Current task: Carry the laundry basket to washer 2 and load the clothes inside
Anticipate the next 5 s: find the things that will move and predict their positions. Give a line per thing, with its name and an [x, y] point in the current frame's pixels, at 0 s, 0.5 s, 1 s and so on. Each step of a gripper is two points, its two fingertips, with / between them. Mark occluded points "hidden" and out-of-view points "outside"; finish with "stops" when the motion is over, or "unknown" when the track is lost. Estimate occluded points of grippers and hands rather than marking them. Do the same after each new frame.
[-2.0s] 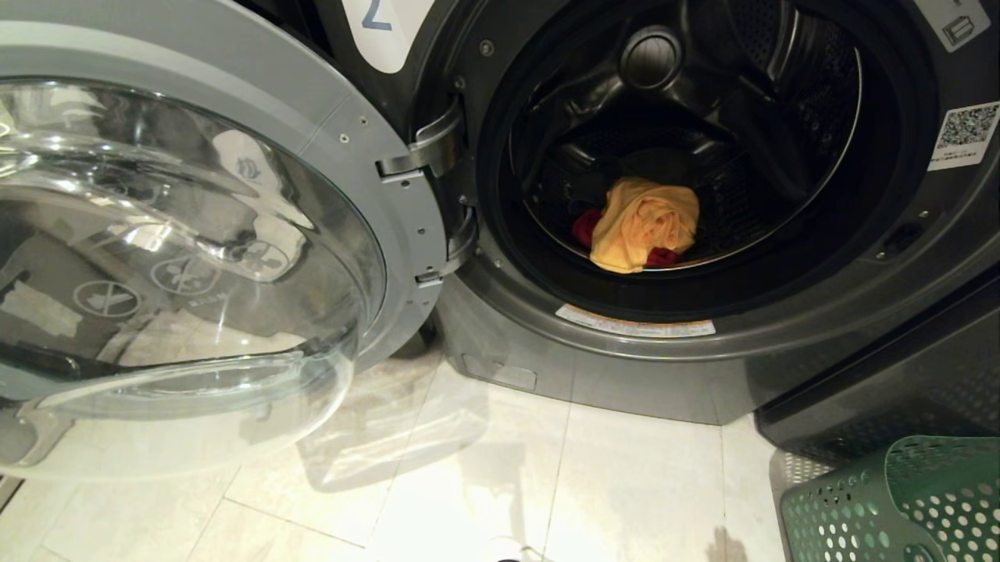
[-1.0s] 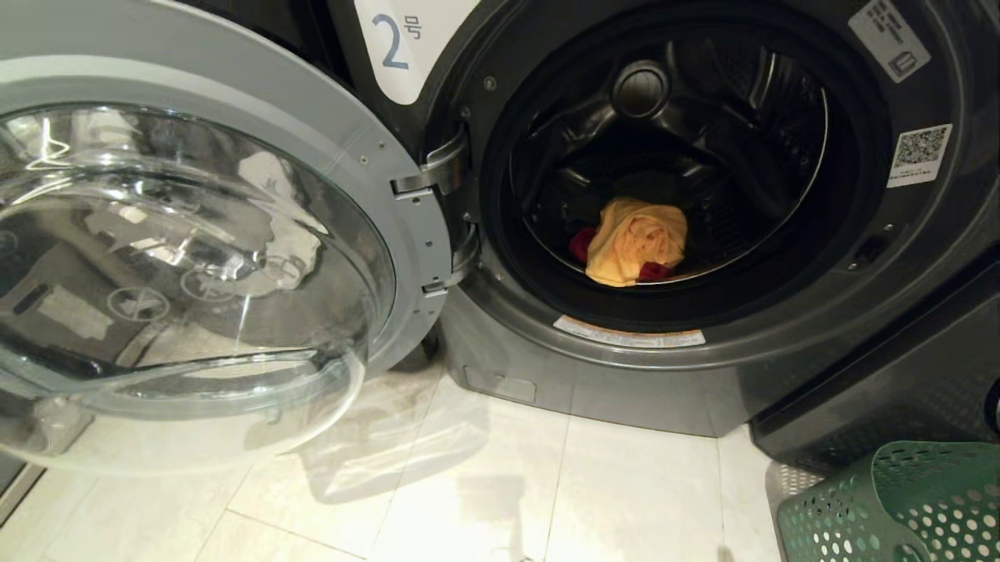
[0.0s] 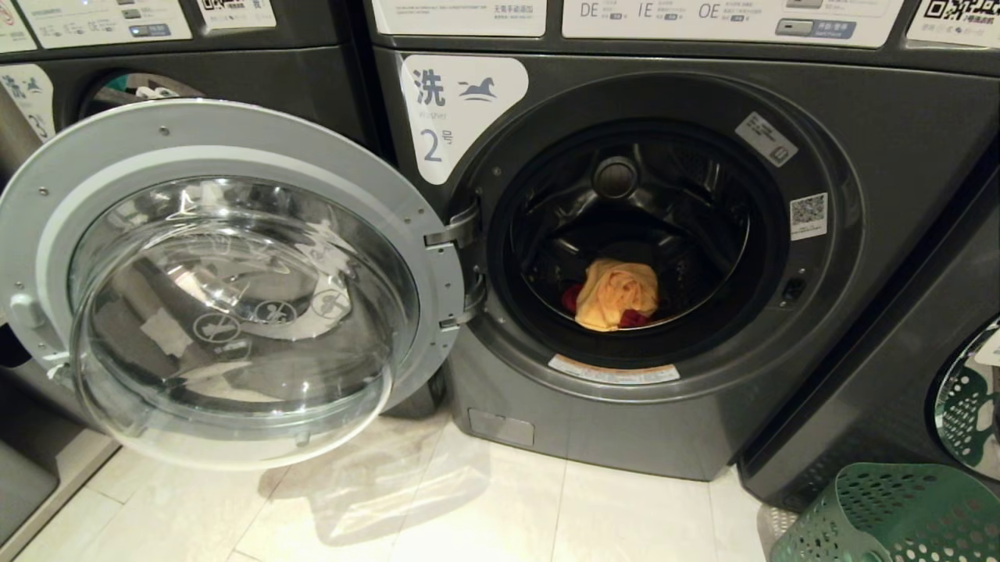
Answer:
round glass washer door: [231, 279] [249, 295] [253, 298] [253, 298] [253, 298] [253, 298] [253, 298] [253, 298] [252, 298] [187, 316] [153, 333]

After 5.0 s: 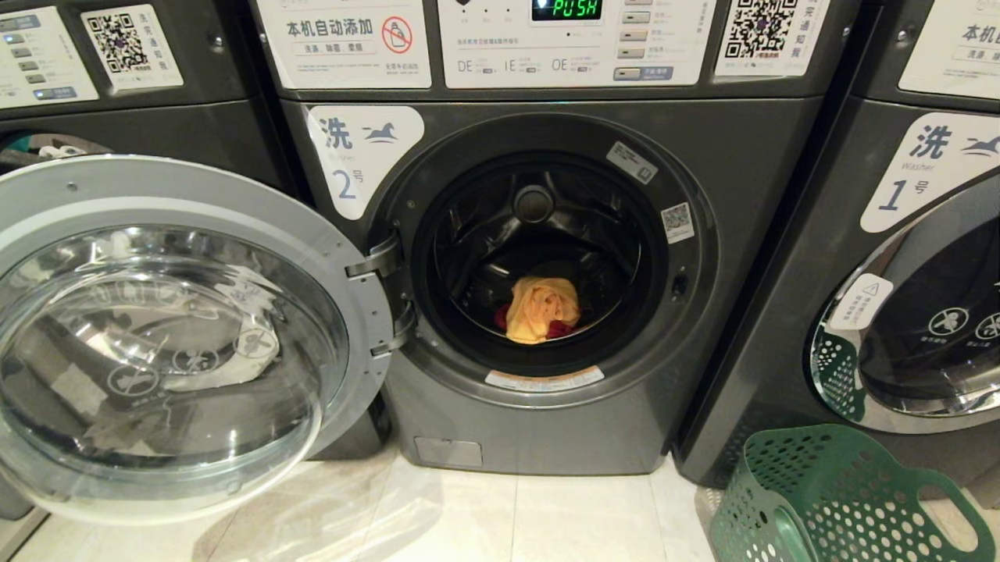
round glass washer door: [153, 333] [181, 308] [194, 296] [194, 296] [192, 296] [191, 294] [191, 293] [191, 293] [191, 295] [184, 312] [187, 343]
robot's left gripper: outside outside outside outside outside outside outside [2, 167]/[4, 166] [26, 194]/[28, 193] [36, 203]/[38, 202] [29, 227]/[31, 225]

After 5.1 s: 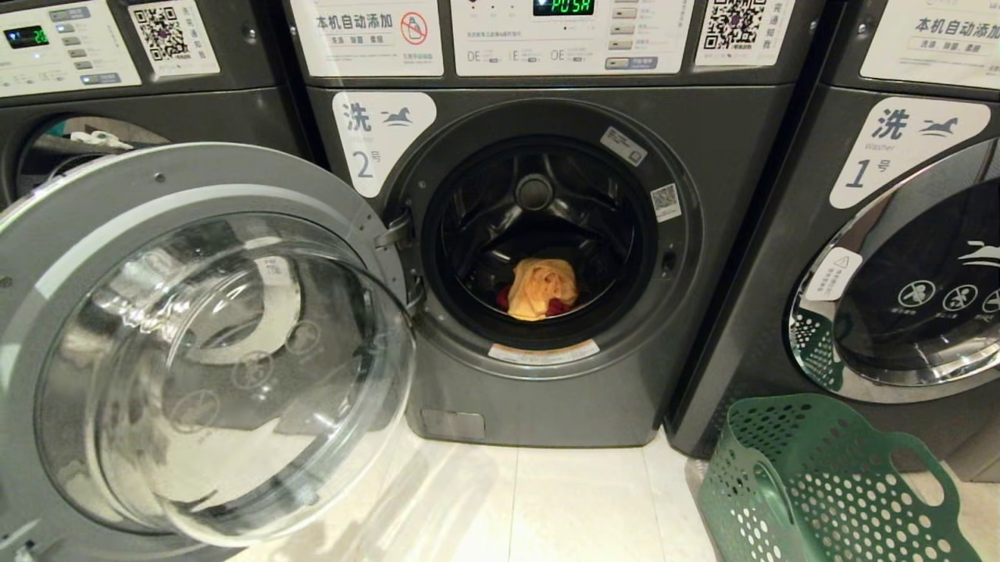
round glass washer door: [187, 348] [278, 370] [458, 341] [510, 302] [549, 271] [550, 266] [550, 264] [548, 252] [545, 242] stops
robot's left gripper: [31, 232]/[33, 230] [60, 262]/[62, 258] [172, 272]/[174, 269] [306, 191]/[309, 189] [127, 44]/[130, 41] outside outside outside outside outside outside
robot's right gripper: outside outside outside outside [841, 409]/[842, 409] [729, 357]/[730, 357] [671, 346]/[673, 346] [662, 313]/[664, 313] [655, 275]/[657, 275] [650, 265]/[651, 265] [662, 278]/[664, 278]

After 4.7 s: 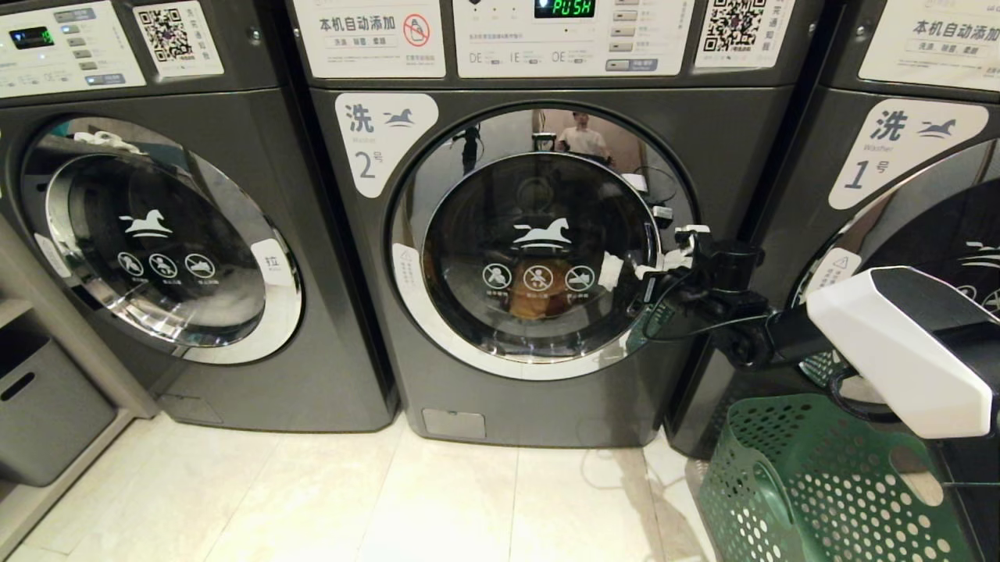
robot's right gripper: [653, 269]/[655, 269] [672, 277]/[674, 277] [684, 270]/[686, 270] [682, 266]/[683, 266] [679, 255]/[681, 255] [674, 255]/[675, 255] [683, 256]/[685, 256] [740, 69]/[742, 69] [686, 23]/[689, 22] [650, 32]/[653, 32] [658, 8]/[661, 8]

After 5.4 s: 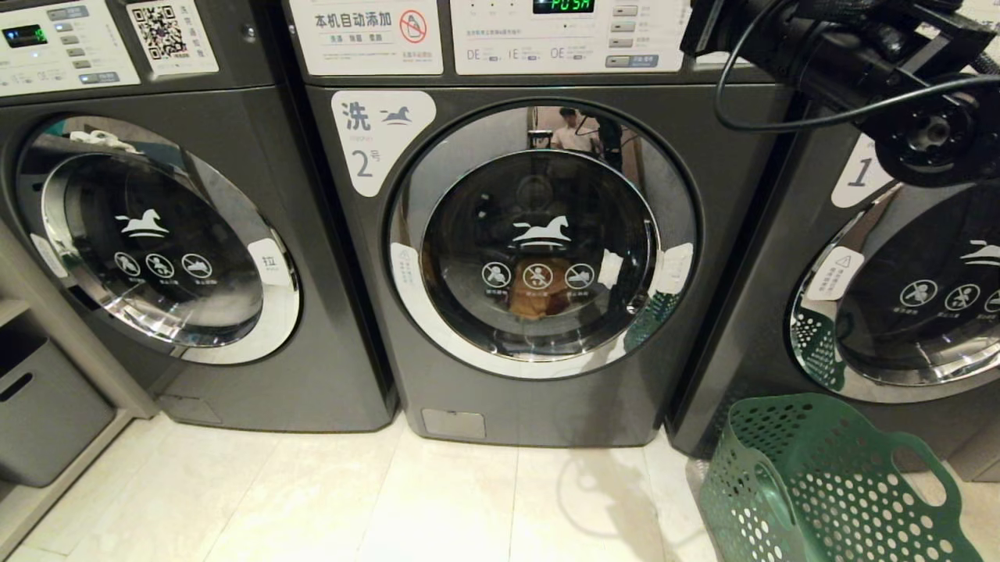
round glass washer door: [544, 239] [545, 227] [546, 215] [547, 205] [547, 205] [547, 205] [547, 205] [547, 205] [545, 229] [542, 273] [542, 275]
robot's right gripper: outside outside outside outside outside outside outside outside outside outside [699, 9]/[702, 9]

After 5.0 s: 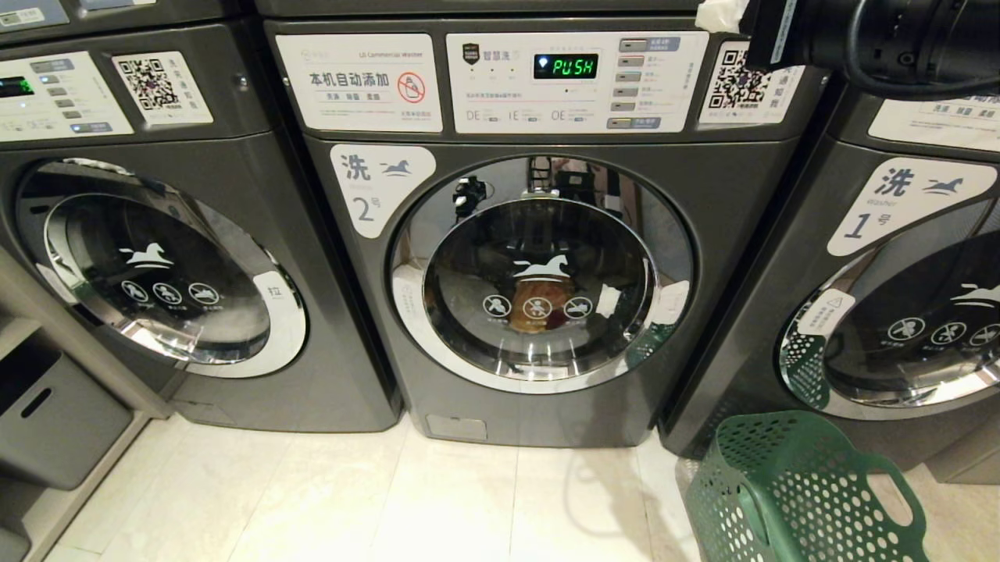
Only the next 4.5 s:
robot's right gripper: [699, 9]/[702, 9] [657, 56]/[660, 55] [637, 69]/[640, 69] [631, 68]/[633, 67] [630, 62]/[633, 61] [632, 75]/[635, 75] [653, 111]/[656, 110] [649, 119]/[652, 118] [637, 114]/[640, 114] [630, 121]/[632, 120]

